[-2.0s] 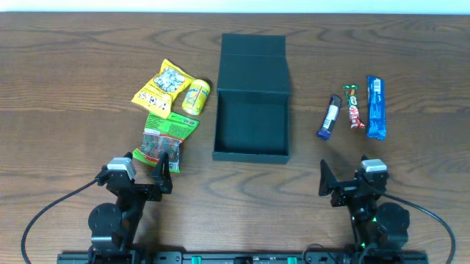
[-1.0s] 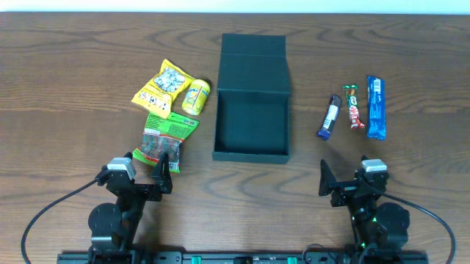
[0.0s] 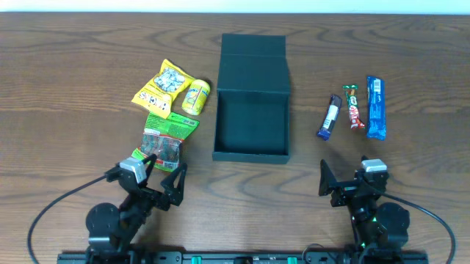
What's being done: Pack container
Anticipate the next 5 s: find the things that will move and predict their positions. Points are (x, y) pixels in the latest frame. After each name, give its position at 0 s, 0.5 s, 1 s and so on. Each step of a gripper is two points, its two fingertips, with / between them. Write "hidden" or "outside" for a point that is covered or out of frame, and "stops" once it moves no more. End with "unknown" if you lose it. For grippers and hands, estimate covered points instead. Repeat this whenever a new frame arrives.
green snack bag: (164, 141) (164, 141) (164, 141) (165, 140) (166, 140) (205, 130) (254, 118) (248, 123) stops
robot's left gripper: (158, 152)/(188, 165) (140, 128)/(175, 131) (149, 137)/(180, 140) (159, 135)/(182, 141) (168, 135)/(169, 136) (228, 91)/(230, 92) (257, 115)/(259, 116) (239, 109)/(275, 110) (260, 116)/(261, 117) (234, 95)/(235, 95) (222, 94)/(223, 94)
robot's right gripper: (323, 161)/(361, 158) (324, 161)/(361, 158) (324, 161)/(361, 158) (324, 161)/(361, 158) (324, 161)/(361, 158) (324, 161)/(361, 158) (324, 161)/(361, 158) (324, 161)/(361, 158) (324, 161)/(361, 158) (317, 163)/(353, 157) (306, 166)/(328, 156)

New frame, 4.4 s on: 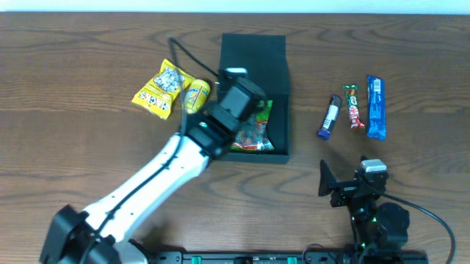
long blue cookie pack: (376, 108) hidden hidden hidden (377, 108) (380, 109) (383, 109) (340, 67) (284, 105) (275, 121) (277, 127)
robot's left gripper: (247, 99)/(247, 99) (222, 93)/(223, 93) (222, 95)/(223, 95) (200, 87)/(203, 87) (199, 86)/(205, 86) (198, 86)/(207, 86) (198, 86)/(207, 86) (199, 88)/(209, 88) (199, 93)/(208, 92) stops
robot's right gripper: (323, 162)/(360, 158) (304, 169)/(326, 161) (319, 119)/(353, 120) (354, 106)/(390, 116) (379, 105)/(410, 115) (368, 110)/(392, 116) (375, 112)/(387, 115) (332, 73)/(346, 74) (262, 117)/(275, 118) (266, 125)/(287, 128) (278, 105)/(278, 105)

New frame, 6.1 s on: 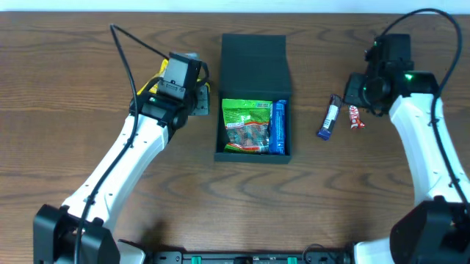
yellow candy bag: (162, 89) (162, 87) (161, 85) (166, 85) (191, 97) (217, 109) (237, 119) stops
robot's left gripper: (197, 88)/(207, 88) (138, 74)/(170, 77) (151, 81)/(180, 89) (162, 81)/(167, 82) (214, 91)/(217, 91) (221, 116)/(256, 109) (141, 87)/(175, 70) (139, 93)/(173, 76) (142, 82)/(178, 72) (185, 84)/(213, 94) (194, 92)/(209, 98)
robot's right gripper: (355, 94)/(355, 94) (353, 99)/(353, 99) (352, 97)/(352, 97) (353, 97)/(353, 97) (367, 108)/(367, 108) (365, 109)/(365, 109) (271, 100)/(271, 100) (230, 129)/(230, 129) (308, 82)/(308, 82) (343, 93)/(343, 93) (351, 92)/(351, 92)

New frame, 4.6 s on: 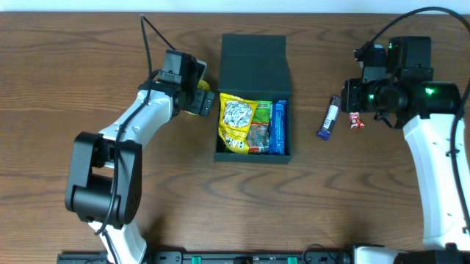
yellow Mentos bottle: (198, 98) hidden hidden hidden (262, 130) stops
robot's left gripper: (186, 84)/(214, 95) (195, 92)/(208, 98) (209, 69)/(226, 75) (254, 118)/(271, 120) (249, 117)/(283, 120) (208, 84)/(244, 81) (180, 83)/(216, 78) stops
robot's right gripper: (343, 93)/(343, 93) (352, 92)/(352, 92) (387, 98)/(387, 98) (391, 99)/(391, 99) (391, 99)/(391, 99) (354, 99)/(356, 100) (321, 108)/(333, 112) (328, 116)/(340, 120) (327, 114)/(340, 119) (322, 110)/(335, 114) (323, 112)/(331, 114)

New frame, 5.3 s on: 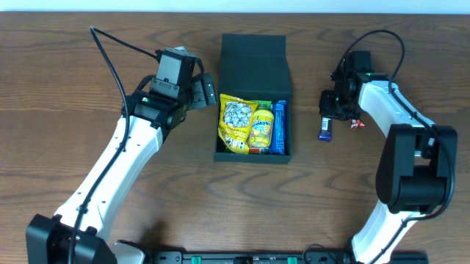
dark blue chocolate bar: (326, 118) (315, 121) (296, 124) (282, 127) stops
red and green KitKat bar: (354, 106) hidden hidden hidden (354, 106) (354, 106) (352, 105) (346, 81) (277, 83) (254, 99) (251, 101)
robot's left gripper: (180, 83)/(216, 78) (180, 83)/(216, 78) (180, 84)/(215, 79) (180, 85)/(215, 80) (180, 85)/(215, 80) (180, 85)/(215, 80) (180, 85)/(215, 80) (179, 84)/(214, 80) (131, 64)/(173, 57) (122, 71)/(165, 64) (140, 66)/(161, 63)
robot's right gripper: (325, 112)/(329, 113) (323, 93)/(325, 93) (280, 108)/(282, 108) (275, 111)/(295, 112) (353, 100)/(373, 103) (347, 109)/(363, 111) (347, 112)/(354, 112) (347, 99)/(350, 99) (276, 87)/(277, 85) (262, 108)/(264, 89) (269, 76)/(282, 60)

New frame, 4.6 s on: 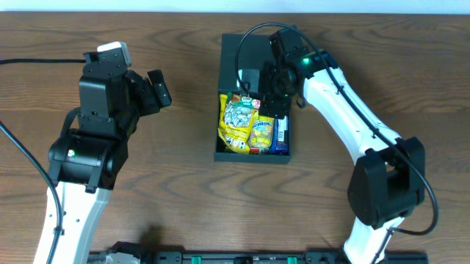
dark green box with hinged lid: (253, 99) (253, 99) (253, 99) (251, 100) (250, 100) (251, 99) (252, 93) (253, 93) (250, 125) stops
robot's left gripper: (122, 71)/(165, 64) (161, 60)/(163, 59) (205, 69)/(206, 69) (218, 61)/(218, 61) (197, 68)/(197, 68) (220, 74)/(221, 74) (222, 61)/(222, 61) (226, 44)/(227, 44) (230, 69)/(230, 69) (239, 115)/(240, 115) (194, 133)/(226, 150)
robot's right gripper: (260, 112)/(264, 79) (295, 63)/(296, 62) (300, 82)/(300, 82) (279, 83)/(279, 83) (278, 84)/(278, 84) (279, 84)/(279, 84) (278, 76)/(278, 76) (285, 63)/(285, 63) (300, 85)/(300, 85) (314, 148)/(314, 148) (294, 189)/(320, 167)

